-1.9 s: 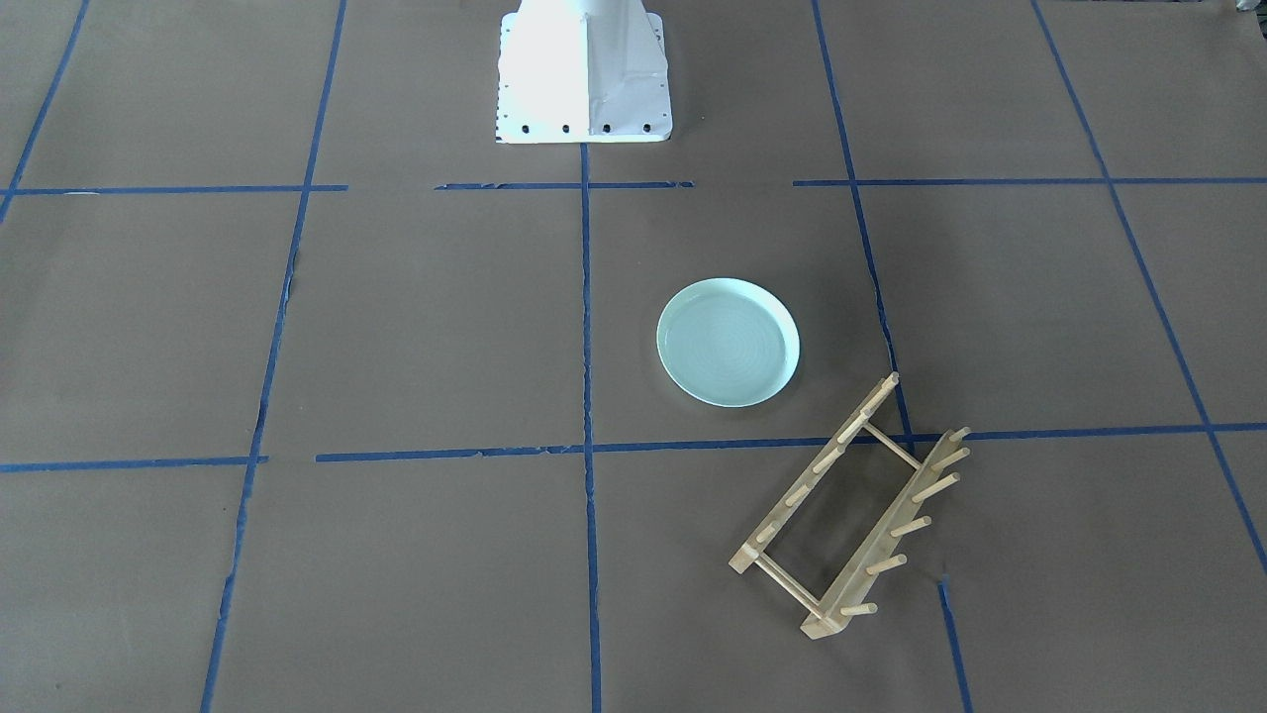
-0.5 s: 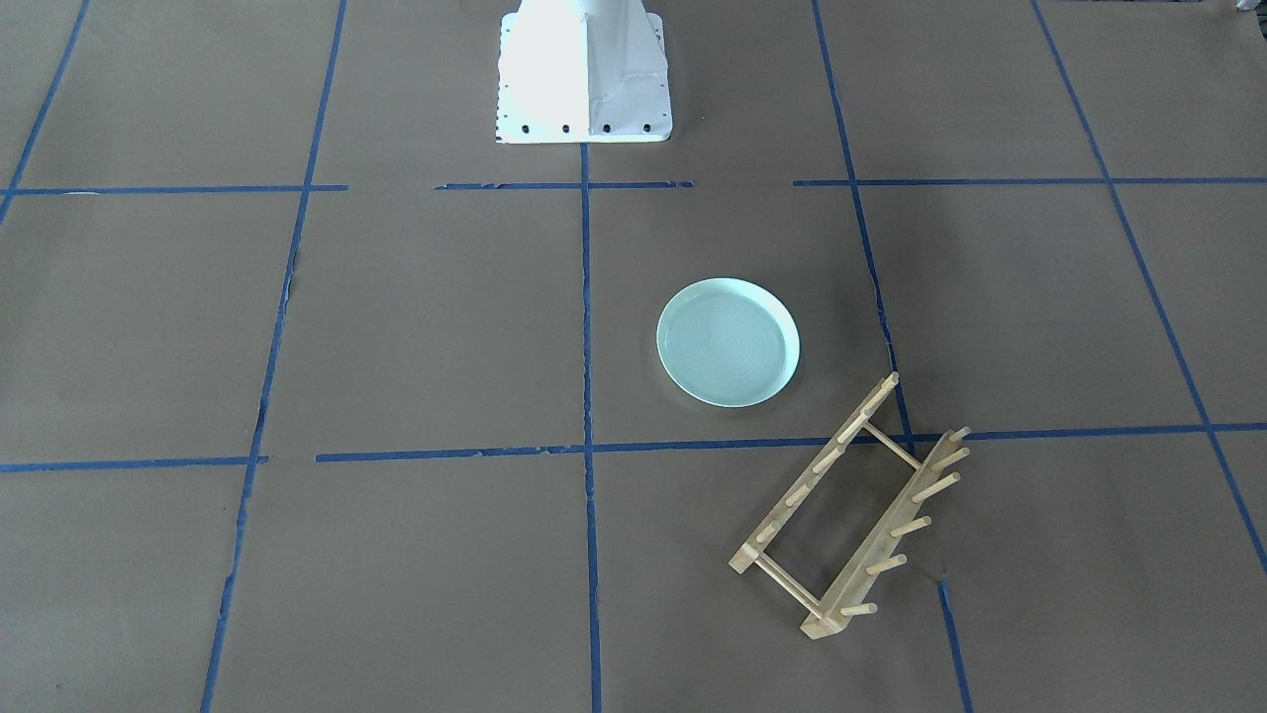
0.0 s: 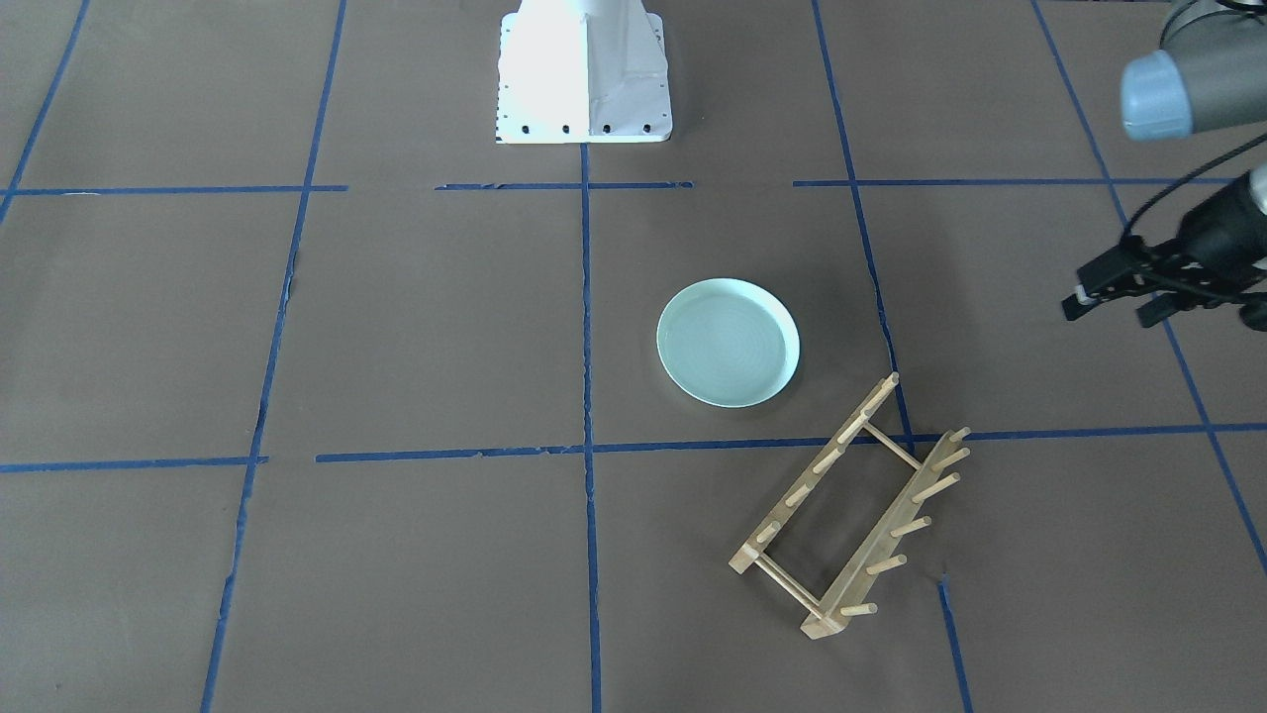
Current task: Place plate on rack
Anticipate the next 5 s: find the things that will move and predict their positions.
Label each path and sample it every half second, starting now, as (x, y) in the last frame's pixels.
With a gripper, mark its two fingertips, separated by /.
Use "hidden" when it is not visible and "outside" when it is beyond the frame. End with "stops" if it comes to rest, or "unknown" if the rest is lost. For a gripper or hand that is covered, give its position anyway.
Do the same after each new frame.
pale blue plate: (729, 343) (729, 343) (729, 343) (729, 343) (729, 343) (729, 343) (729, 344) (730, 370) (751, 391) (805, 437) (872, 500)
robot's left gripper: (1142, 320)/(1071, 312) (847, 292)/(778, 299) (714, 307)/(648, 316) (689, 329)/(631, 333) (690, 350)/(634, 353) (684, 352)/(644, 355) (666, 353)/(657, 353) (661, 365)/(659, 365) (694, 377)/(692, 377) (809, 421)/(808, 420) (894, 491)/(895, 491)

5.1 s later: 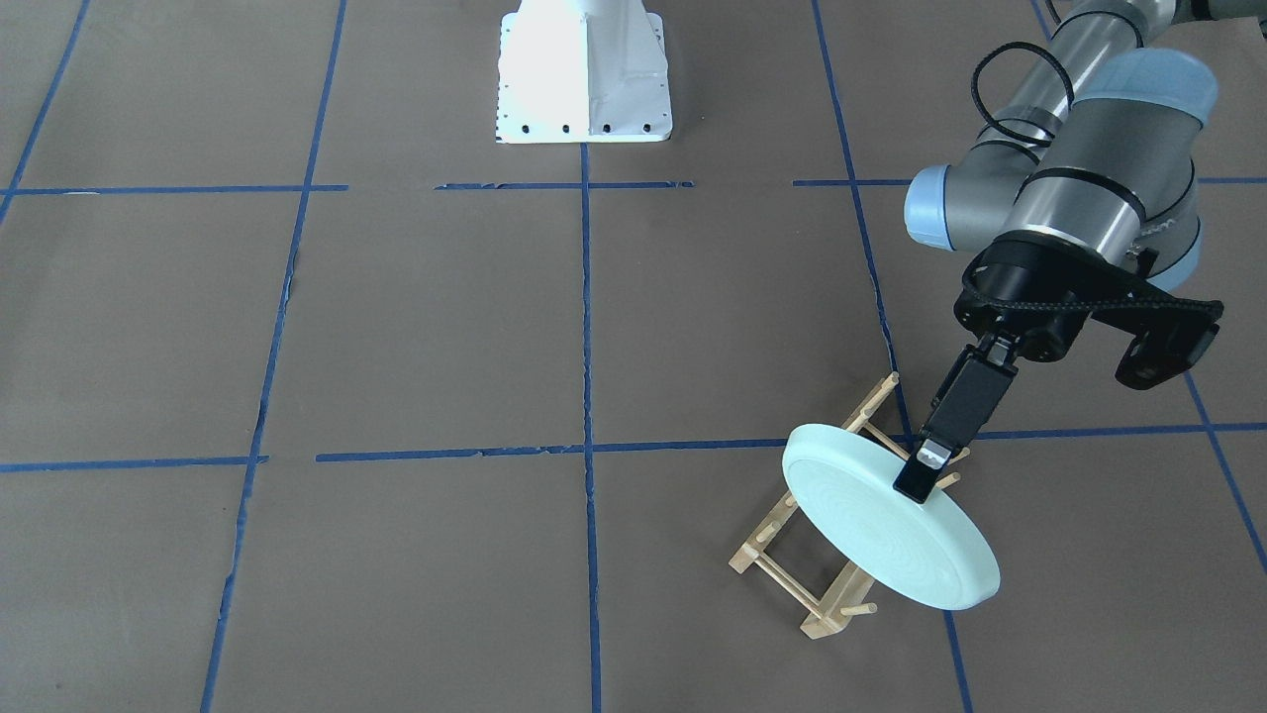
pale blue plate: (891, 517) (897, 528) (890, 533) (868, 529) (858, 529) (849, 532) (843, 541) (838, 550) stops
robot's left gripper: (905, 498)/(905, 498) (921, 511)/(922, 511) (904, 517)/(904, 517) (872, 515)/(872, 515) (861, 521)/(861, 521) (851, 520)/(850, 520) (868, 519)/(863, 520) (1031, 504)/(1010, 499) outside/(1232, 414) outside outside

